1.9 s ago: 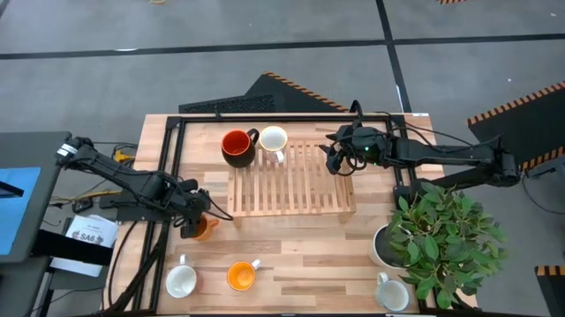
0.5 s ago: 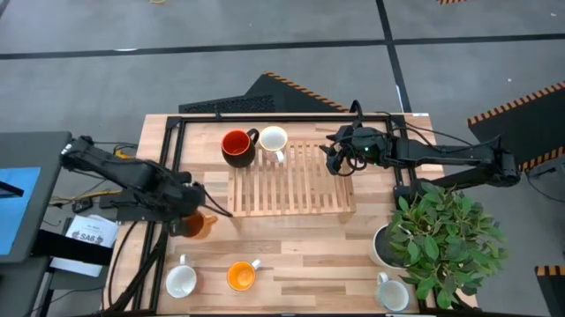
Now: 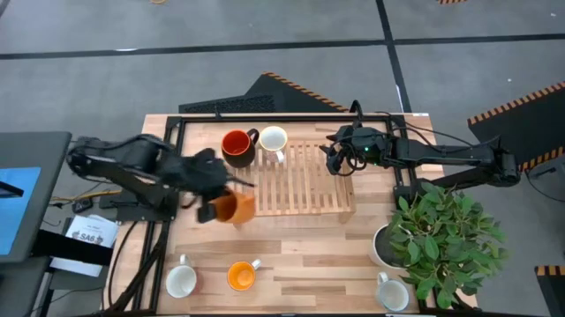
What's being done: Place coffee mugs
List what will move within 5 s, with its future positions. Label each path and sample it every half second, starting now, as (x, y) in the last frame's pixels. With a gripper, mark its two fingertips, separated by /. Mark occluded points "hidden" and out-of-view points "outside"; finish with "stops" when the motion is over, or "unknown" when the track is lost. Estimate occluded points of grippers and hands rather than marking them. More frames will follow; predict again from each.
orange mug: (234, 208) (239, 188) stops
robot's left gripper: (231, 191)/(231, 191) (237, 174)/(237, 174) (237, 173)/(238, 174) (239, 170)/(239, 174) (242, 161)/(242, 169) (237, 151)/(237, 159) (225, 161)/(225, 169) stops
robot's right gripper: (319, 146)/(326, 137) (319, 146)/(326, 137) (320, 146)/(326, 137) (320, 147)/(326, 137) (320, 147)/(326, 137) (320, 147)/(327, 138) (320, 147)/(327, 138) (317, 150)/(324, 140) (291, 196)/(291, 183) (274, 247)/(269, 233) (269, 248)/(265, 234)

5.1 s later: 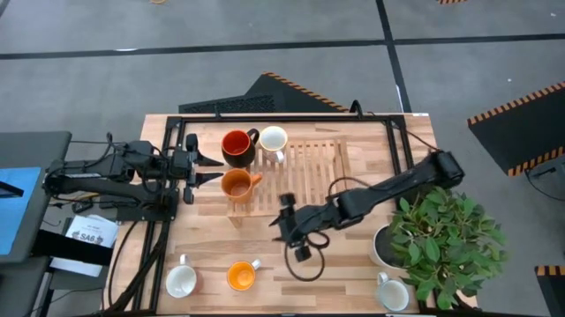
yellow mug with white handle: (242, 276) (242, 276) (242, 276) (242, 276) (242, 276) (242, 276) (250, 274) (258, 274) (266, 273) (271, 273) (271, 273)
robot's left gripper: (223, 164)/(223, 172) (214, 181)/(212, 188) (219, 226)/(219, 226) (212, 258)/(212, 258) (217, 275)/(217, 275) (228, 281)/(228, 281) (238, 279)/(238, 279) (249, 277)/(249, 277) (259, 272)/(259, 272) (247, 273)/(247, 273) (236, 228)/(236, 228)
robot's right gripper: (273, 240)/(270, 226) (304, 192)/(304, 192) (307, 177)/(307, 177) (303, 181)/(304, 181) (303, 181)/(303, 181) (303, 181)/(303, 181) (303, 182)/(304, 181) (303, 182)/(304, 181) (303, 182)/(304, 182) (301, 201)/(301, 200) (297, 216)/(295, 209)

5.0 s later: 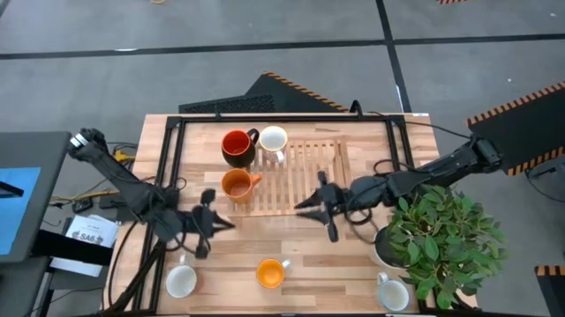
yellow mug with white handle: (271, 273) (271, 273) (272, 273) (273, 272) (275, 272) (285, 276) (281, 228) (282, 188) (280, 180) stops
robot's left gripper: (236, 228)/(236, 228) (231, 209)/(231, 209) (222, 208)/(222, 208) (219, 196)/(219, 196) (219, 196)/(219, 196) (219, 196)/(219, 196) (219, 194)/(219, 194) stops
robot's right gripper: (297, 216)/(295, 209) (280, 257)/(275, 242) (278, 265)/(273, 250) (278, 270)/(275, 256) (278, 270)/(276, 258) (280, 265)/(280, 264) (282, 221)/(282, 220) (285, 168)/(285, 167) (283, 167)/(284, 164) (283, 168)/(284, 162) (279, 165)/(281, 159)

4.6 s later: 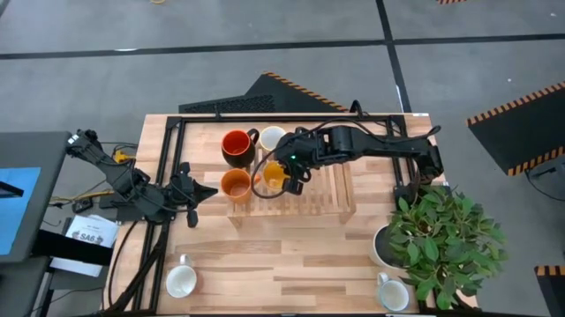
robot's left gripper: (219, 191)/(219, 191) (219, 191)/(219, 191) (218, 191)/(218, 191) (205, 168)/(205, 168) (209, 167)/(209, 167) (225, 161)/(225, 161) (225, 160)/(225, 160) (224, 154)/(224, 154) stops
robot's right gripper: (282, 168)/(284, 162) (279, 165)/(281, 158) (302, 157)/(304, 150) (324, 139)/(327, 133) (326, 137)/(329, 131) (324, 139)/(328, 134) (325, 140)/(328, 134) (325, 140)/(328, 134) (325, 140)/(328, 134) (325, 139)/(328, 133) (330, 135)/(331, 132)

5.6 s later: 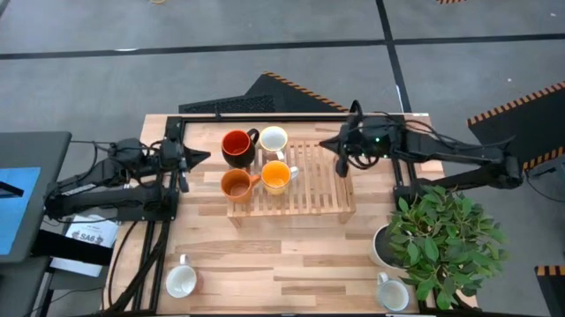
robot's left gripper: (210, 153)/(210, 153) (213, 163)/(213, 163) (216, 170)/(216, 170) (216, 171)/(216, 171) (198, 205)/(198, 205) (198, 247)/(196, 249) (198, 272)/(195, 279) (190, 265)/(188, 273) (189, 264)/(186, 272) (189, 267)/(186, 276) (190, 263)/(187, 271)

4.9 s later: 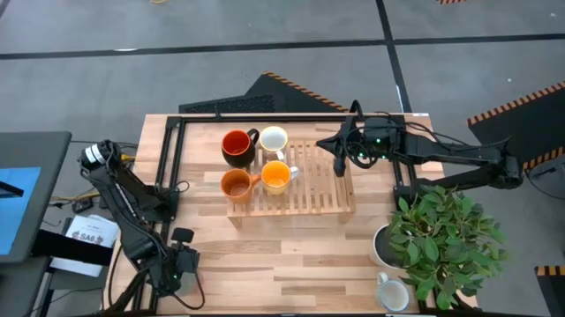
red mug with white interior: (182, 280) (194, 274) (216, 251) (265, 151) (284, 129) (289, 133) (294, 139) (303, 147) (306, 151) (306, 154) (302, 154)
robot's left gripper: (189, 263)/(186, 271) (192, 263)/(191, 264) (216, 238)/(216, 239) (259, 121)/(259, 121) (280, 113)/(280, 113) (282, 116)/(282, 116) (288, 121)/(288, 121) (304, 136)/(304, 136) (306, 137)/(306, 137) stops
robot's right gripper: (316, 143)/(317, 143) (317, 143)/(317, 143) (315, 149)/(315, 148) (314, 155)/(314, 154) (313, 157)/(313, 156) (312, 158)/(312, 155) (320, 163)/(322, 150) (327, 163)/(329, 150) (327, 163)/(329, 151) (327, 164)/(329, 152) (317, 158)/(321, 147)

